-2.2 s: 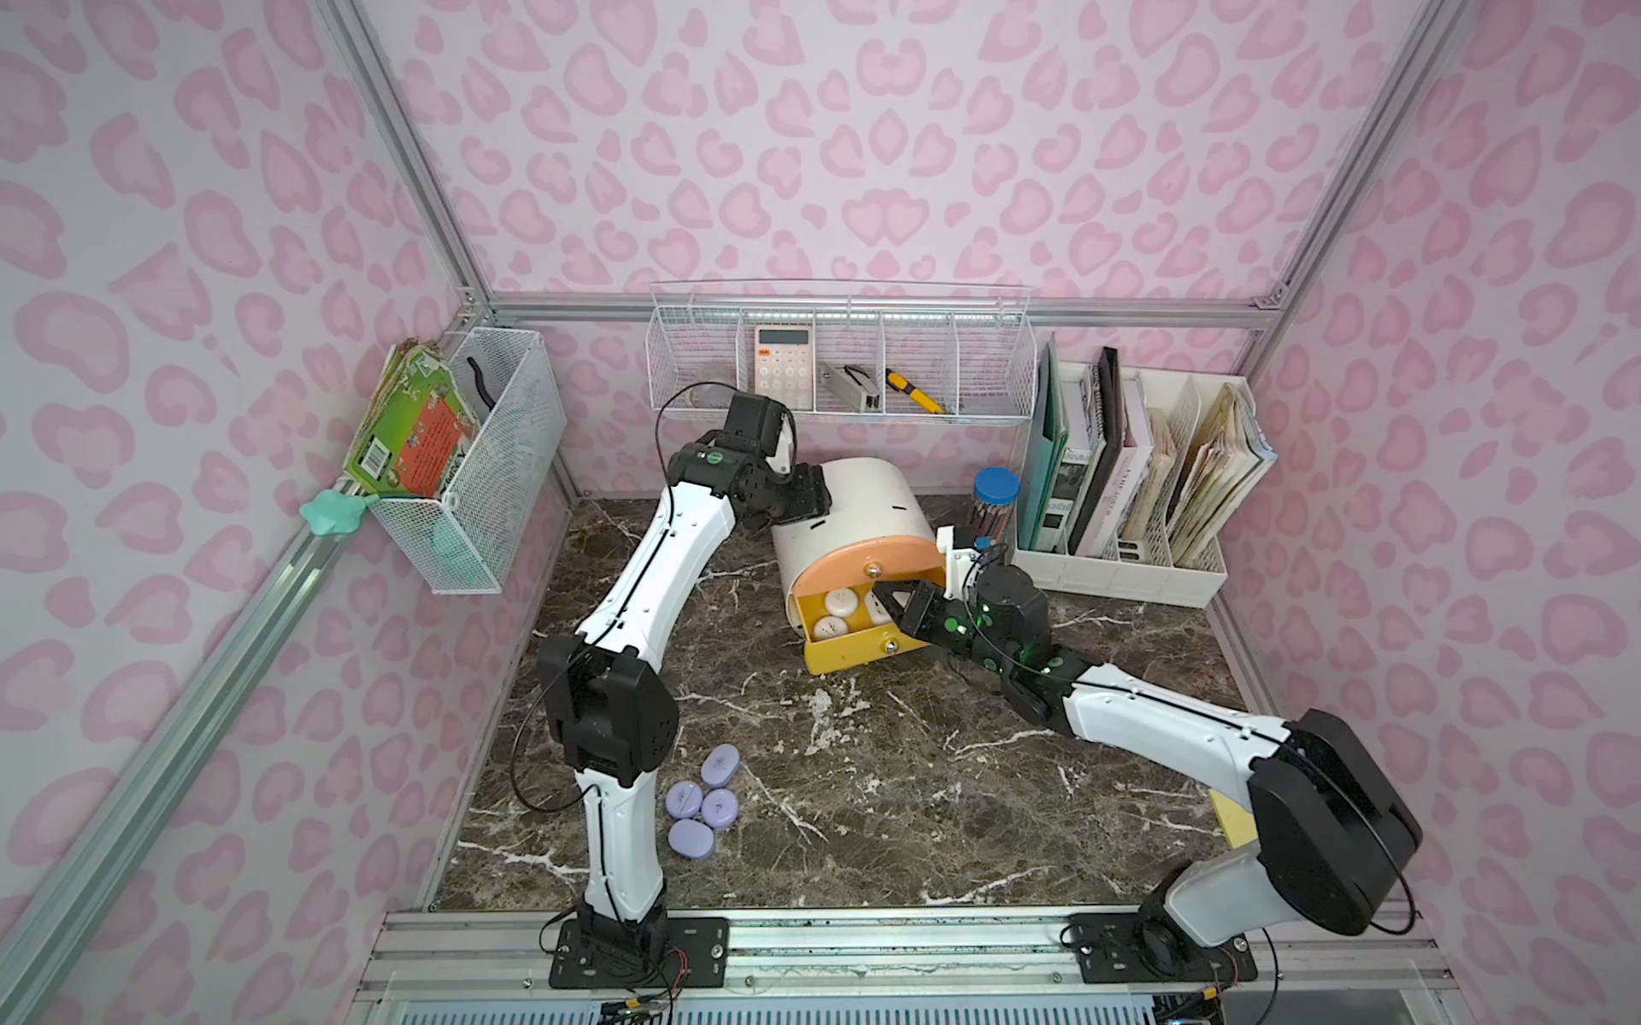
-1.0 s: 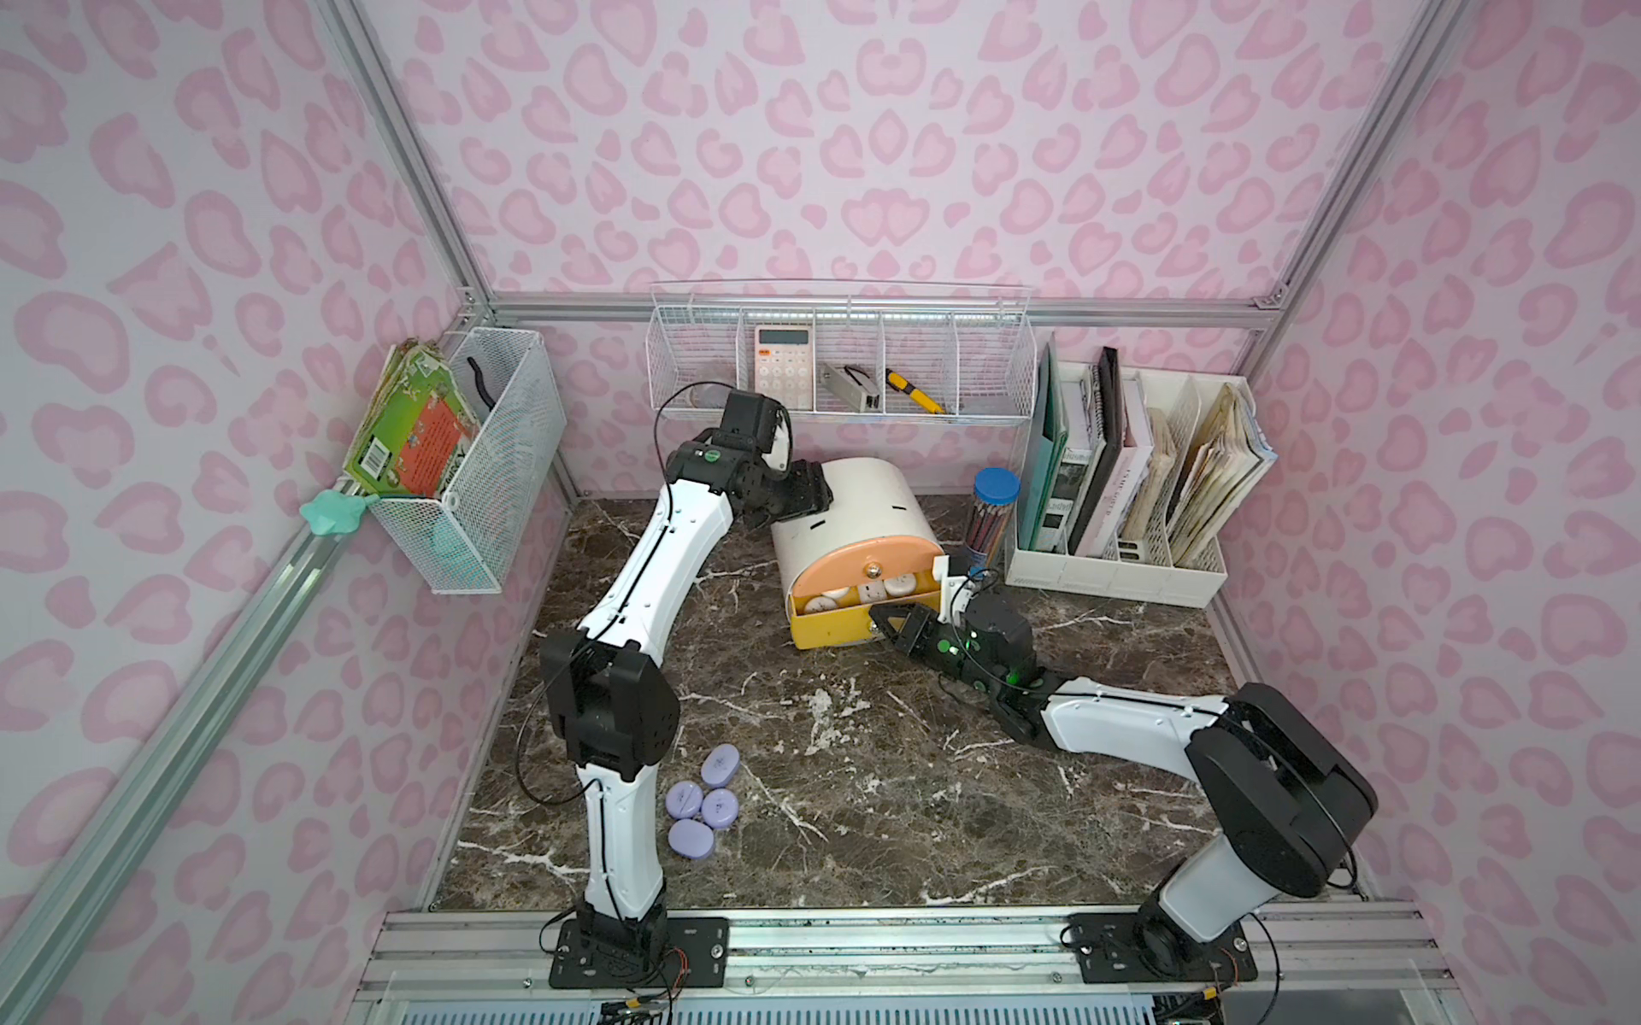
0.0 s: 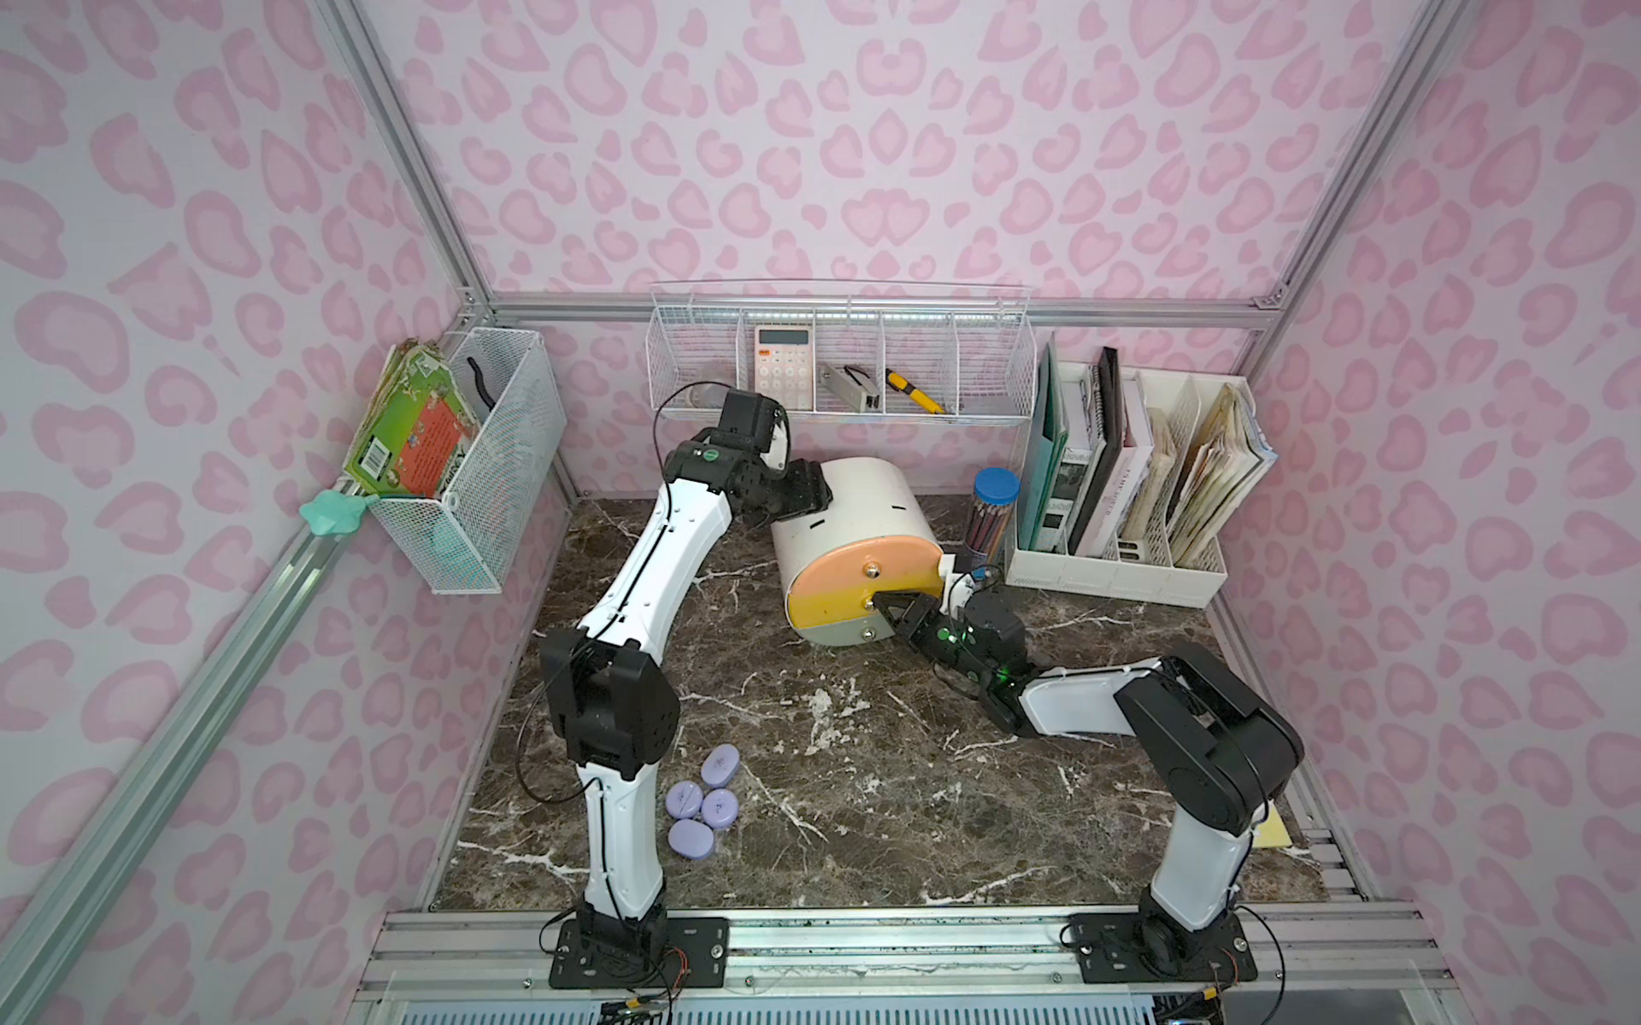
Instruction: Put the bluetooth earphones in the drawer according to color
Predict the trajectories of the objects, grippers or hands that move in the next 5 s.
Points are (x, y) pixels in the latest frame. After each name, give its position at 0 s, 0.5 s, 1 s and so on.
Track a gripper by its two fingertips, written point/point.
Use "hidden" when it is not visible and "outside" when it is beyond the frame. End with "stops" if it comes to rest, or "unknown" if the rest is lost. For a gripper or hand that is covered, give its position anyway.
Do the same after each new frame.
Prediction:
robot's right gripper: (876, 595)/(881, 600) (896, 625)/(903, 634) (878, 629)/(885, 641) (872, 623)/(876, 635) (867, 623)/(872, 635) (862, 618)/(866, 629) stops

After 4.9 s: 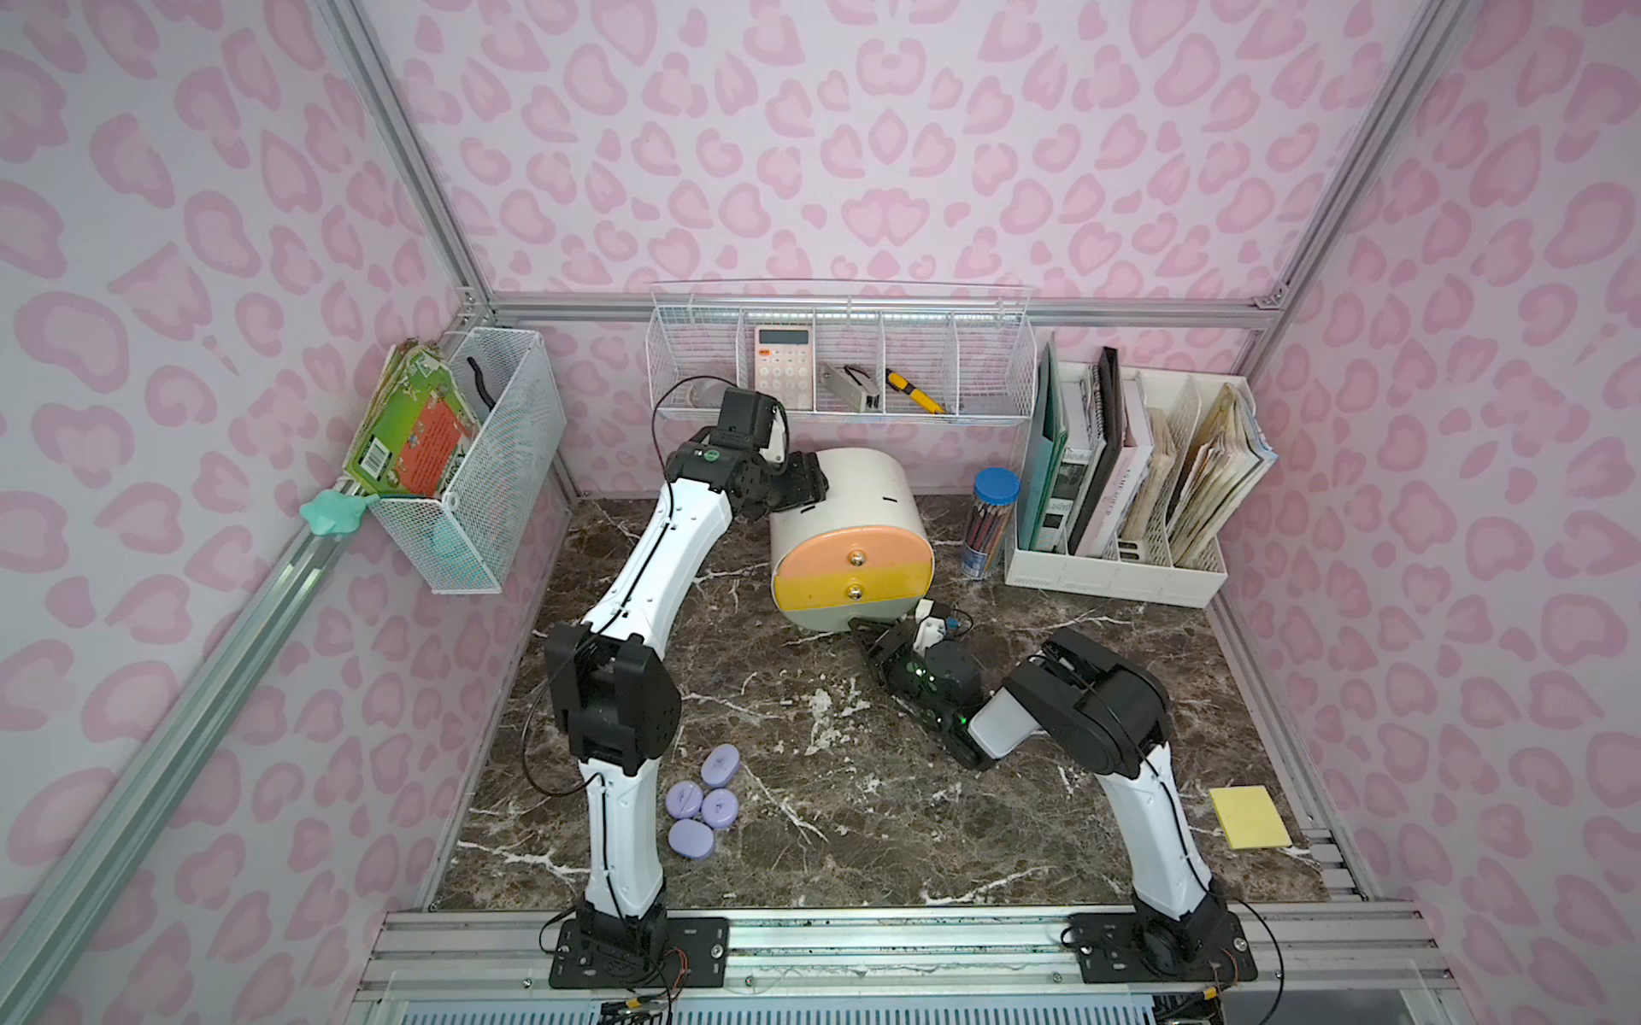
gray-green drawer: (854, 615) (854, 614) (854, 613) (855, 613) (862, 619) (865, 638) stops
robot's left gripper: (790, 506)/(830, 495) (790, 506)/(830, 495) (790, 507)/(830, 495) (791, 505)/(830, 493) (794, 509)/(834, 498) (793, 511)/(832, 499) (792, 510)/(831, 498) (751, 558)/(803, 540) (697, 658)/(752, 633) (679, 764)/(730, 732) (692, 743)/(742, 713)
robot's right gripper: (851, 620)/(855, 634) (851, 616)/(854, 627) (855, 611)/(858, 621) (853, 609)/(856, 619) (861, 626)/(863, 632) (864, 674)/(866, 681) (872, 685)/(874, 691) (867, 674)/(878, 692) (868, 669)/(894, 685) (906, 697)/(952, 708) (950, 716)/(993, 729)

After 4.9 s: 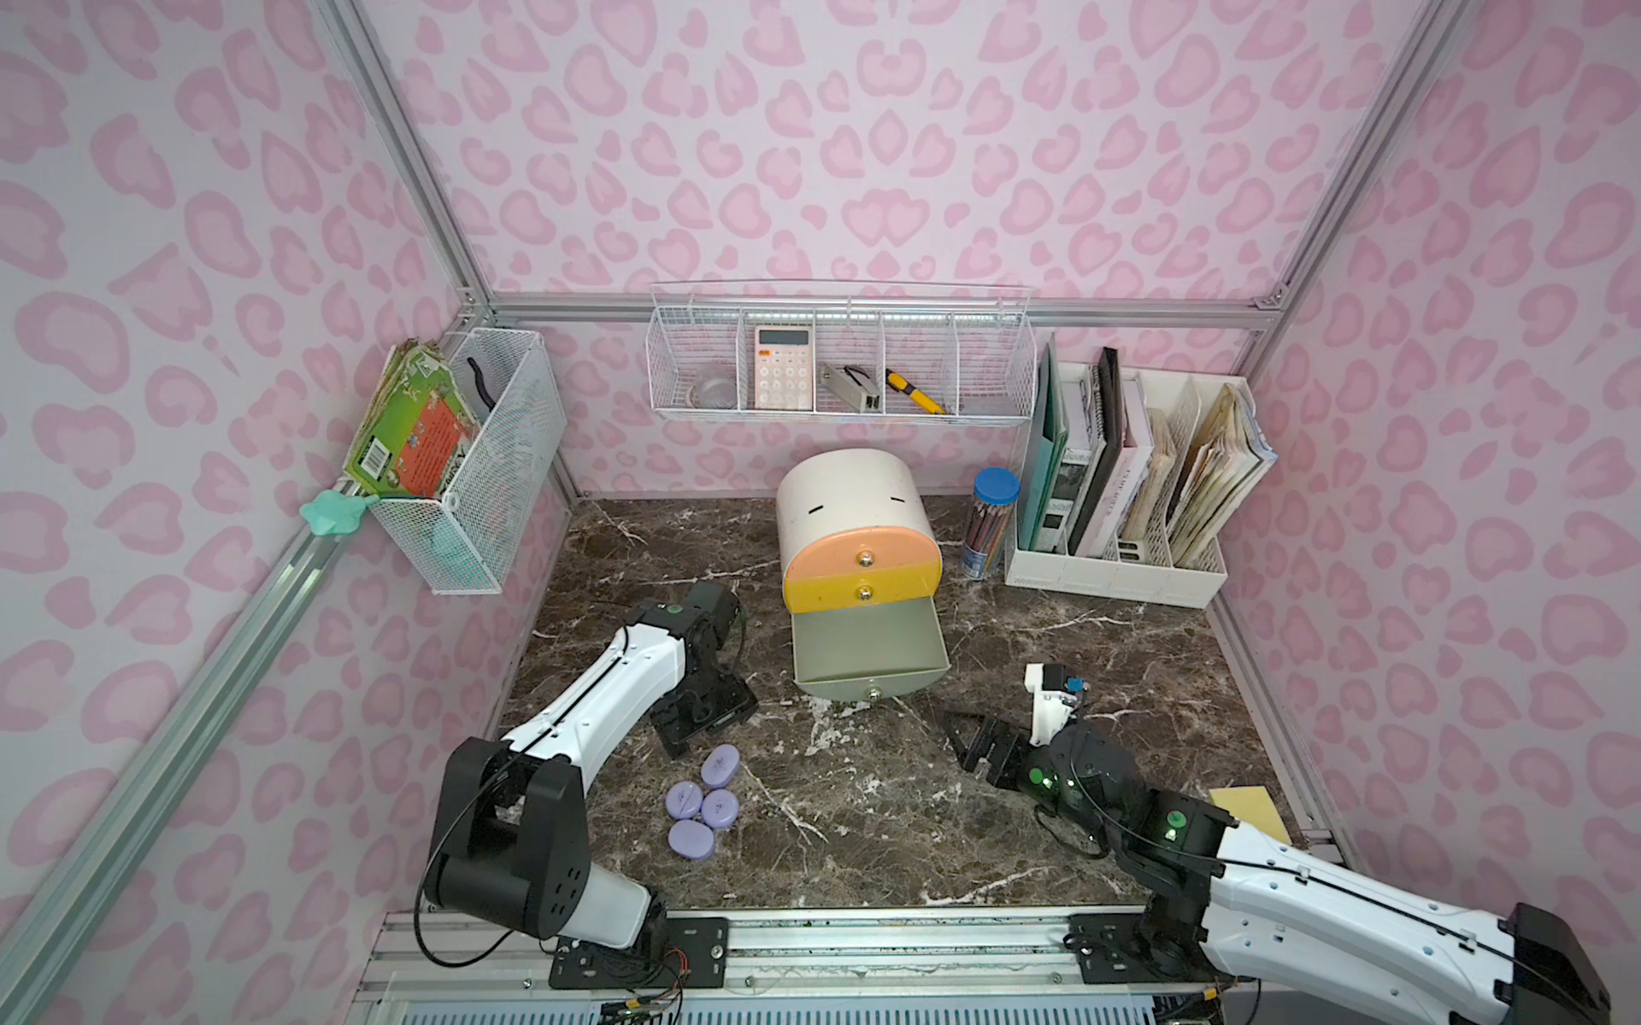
oval purple earphone case: (721, 764) (721, 764) (727, 764) (733, 764) (746, 735) (780, 674) (822, 653) (849, 650) stops
robot's left gripper: (692, 752)/(741, 721) (698, 752)/(748, 723) (709, 776)/(757, 744) (719, 775)/(760, 752) (728, 756)/(755, 743) (769, 670)/(799, 659) (803, 657)/(832, 649) (805, 653)/(850, 642) (744, 718)/(793, 700) (682, 813)/(732, 782) (676, 861)/(723, 823)
robot's right gripper: (944, 715)/(988, 727) (964, 720)/(1005, 734) (963, 721)/(1004, 736) (968, 718)/(1006, 734) (976, 720)/(1012, 737) (976, 721)/(1012, 738) (976, 719)/(1012, 738) (962, 719)/(1001, 736) (945, 724)/(987, 735) (912, 739)/(957, 741) (907, 742)/(953, 744)

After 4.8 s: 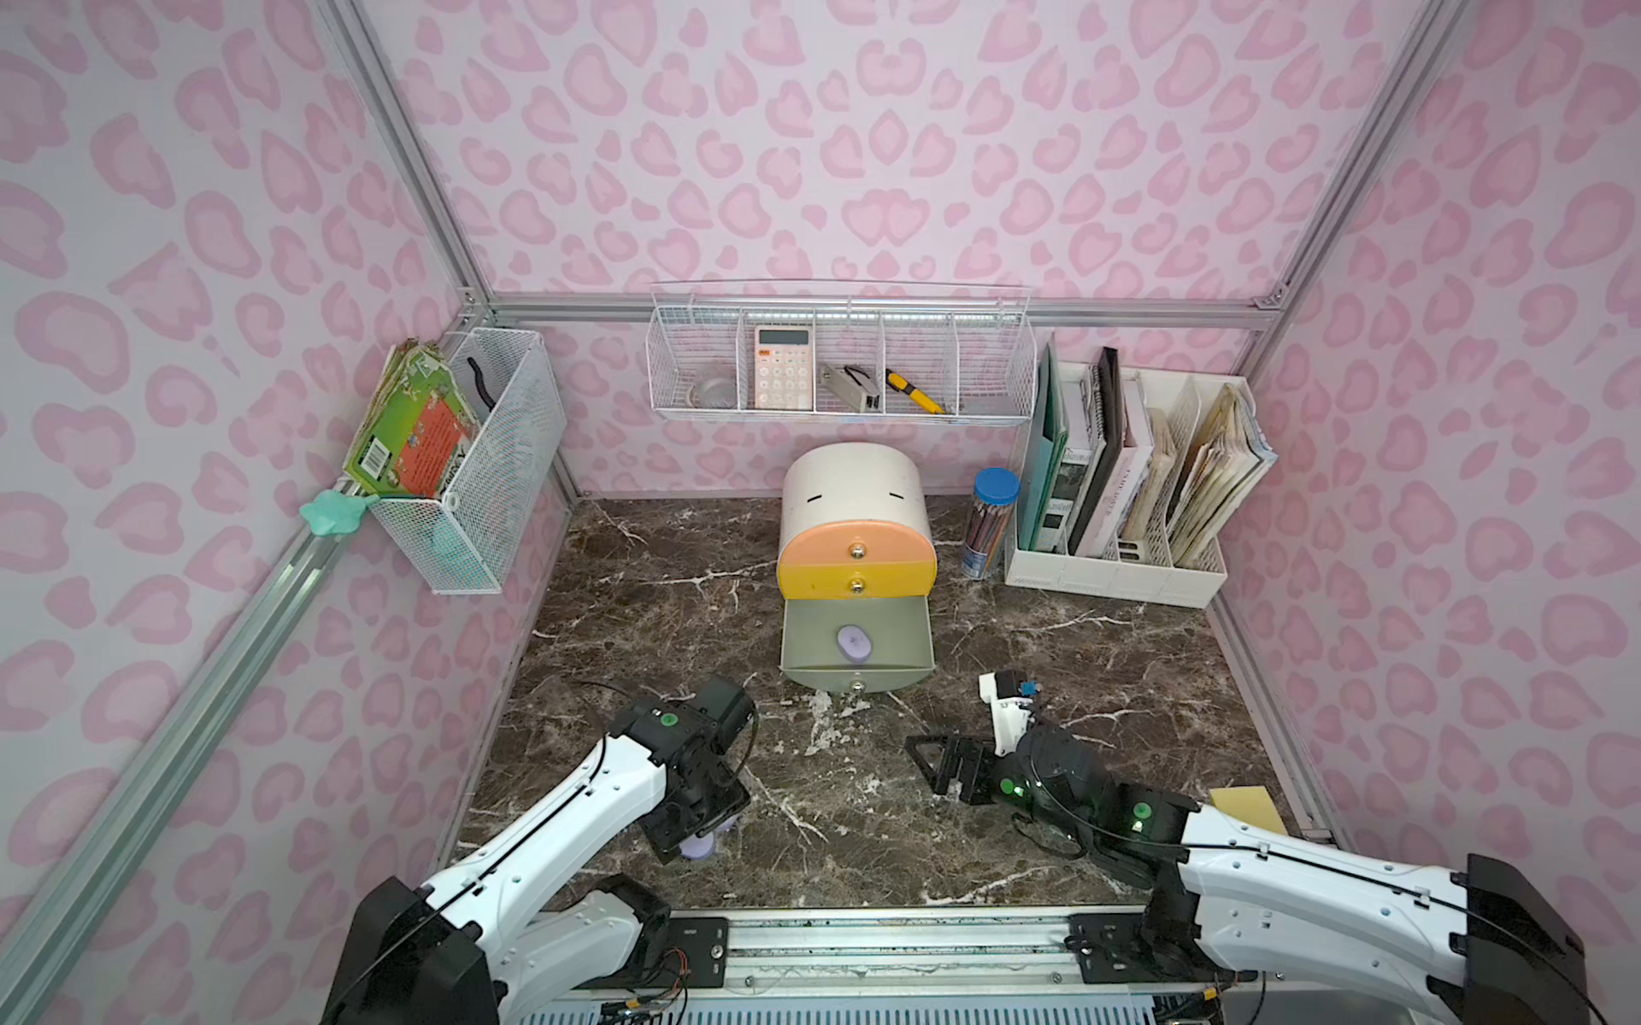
oval purple earphone case: (692, 840) (706, 839) (720, 837) (728, 835) (734, 836) (746, 837) (753, 834) (783, 773) hidden hidden hidden
round purple earphone case: (721, 812) (728, 802) (736, 793) (741, 787) hidden hidden hidden (741, 787) stops
robot's left gripper: (679, 848)/(727, 813) (676, 855)/(722, 817) (702, 819)/(745, 783) (704, 806)/(749, 772) (719, 835)/(769, 806) (732, 848)/(776, 823) (741, 846)/(773, 830) (771, 783)/(801, 772) (810, 672)/(840, 665) (827, 635)/(855, 630) (834, 636)/(865, 630)
robot's right gripper: (907, 742)/(953, 744) (910, 742)/(953, 744) (924, 737)/(964, 744) (929, 740)/(967, 748) (927, 739)/(964, 747) (930, 741)/(966, 750) (933, 740)/(967, 750) (940, 739)/(973, 749) (955, 737)/(987, 749) stops

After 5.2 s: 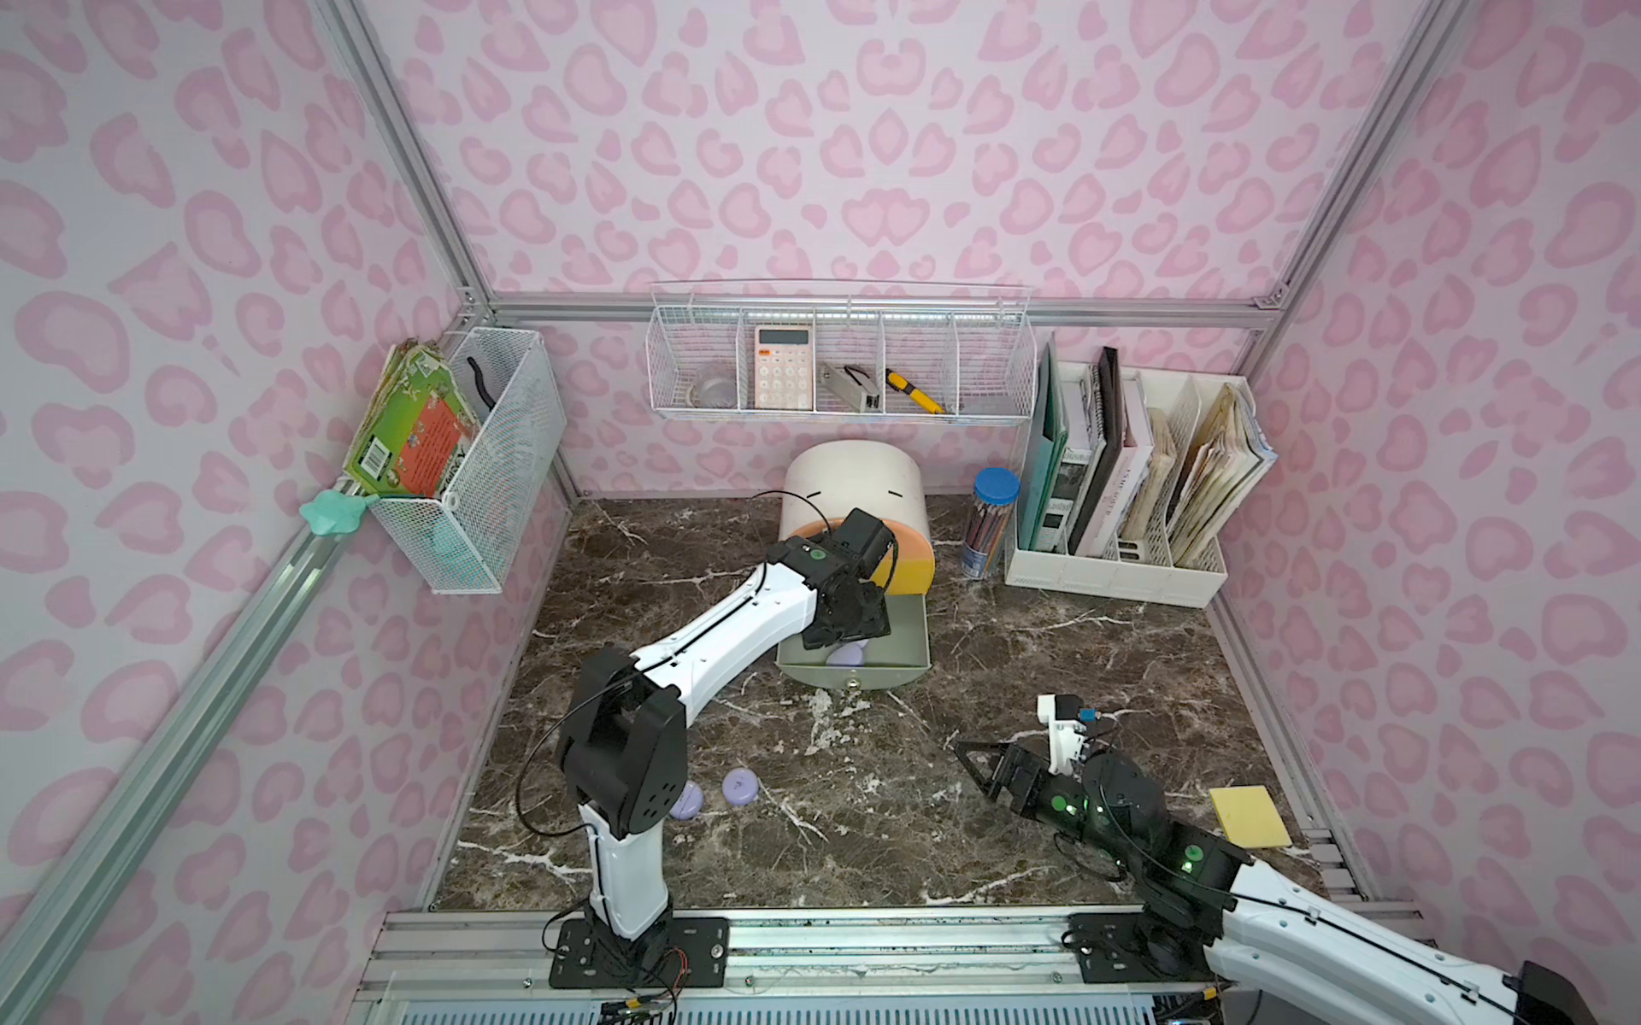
round purple earphone case: (741, 787) (741, 787) (741, 787) (741, 788) (741, 789) (747, 787) (748, 783) (746, 776) hidden hidden (815, 653)
robot's left gripper: (828, 633)/(875, 624) (794, 666)/(853, 650) (738, 738)/(807, 716) (705, 789)/(768, 759) (723, 800)/(776, 775) (733, 801)/(774, 782) (735, 796)/(772, 779) (733, 771)/(766, 757) (755, 705)/(789, 693) (778, 654)/(811, 645) (774, 657)/(820, 646)
robot's right gripper: (957, 748)/(989, 761) (947, 746)/(980, 759) (923, 757)/(959, 765) (894, 764)/(936, 767) stops

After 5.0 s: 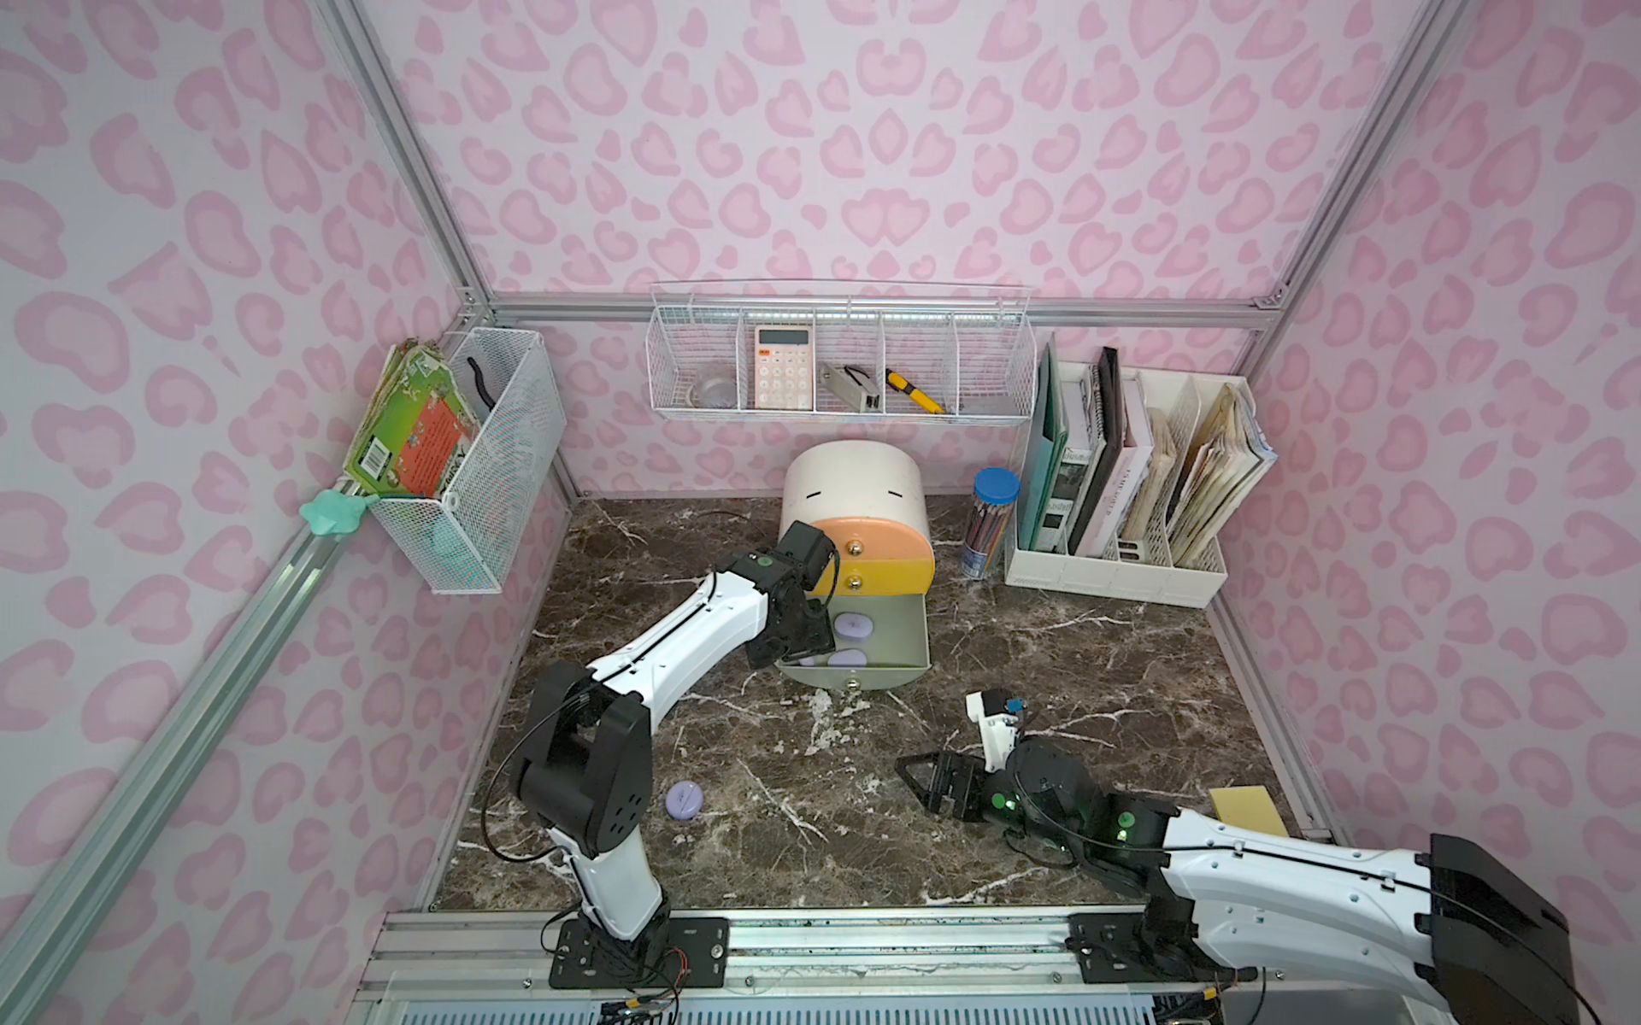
round purple earphone case: (685, 799) (685, 799) (685, 799) hidden hidden hidden (736, 838) (741, 838) hidden hidden hidden
robot's left gripper: (774, 657)/(820, 646) (744, 667)/(806, 649) (693, 693)/(763, 666) (655, 681)/(729, 651) (653, 681)/(727, 650) (655, 683)/(730, 653) stops
robot's right gripper: (897, 765)/(939, 769) (868, 770)/(914, 770) (746, 791)/(801, 771) (651, 802)/(709, 764) (647, 797)/(691, 760) (670, 801)/(699, 775) (727, 787)/(751, 769) (742, 768)/(783, 741) (702, 836)/(749, 791) (725, 847)/(759, 816) (749, 820)/(777, 799)

